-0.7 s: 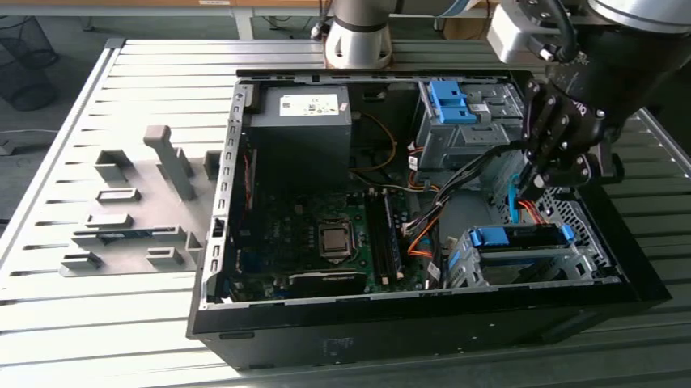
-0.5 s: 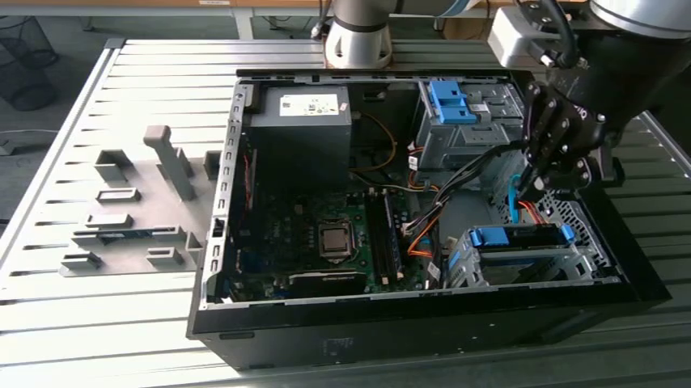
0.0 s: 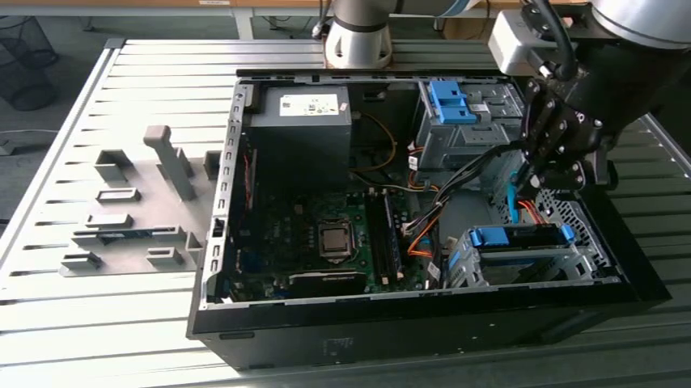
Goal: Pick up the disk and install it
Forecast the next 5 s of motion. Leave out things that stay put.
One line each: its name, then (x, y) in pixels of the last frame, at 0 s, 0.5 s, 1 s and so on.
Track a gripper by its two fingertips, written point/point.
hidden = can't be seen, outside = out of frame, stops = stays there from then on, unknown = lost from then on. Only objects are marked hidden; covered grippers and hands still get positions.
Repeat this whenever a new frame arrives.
gripper: (526, 183)/(528, 187) (527, 188)/(529, 192) (529, 194)/(530, 199) (527, 199)/(529, 204) (528, 206)/(530, 211) (528, 211)/(530, 216) (527, 214)/(529, 219) stops

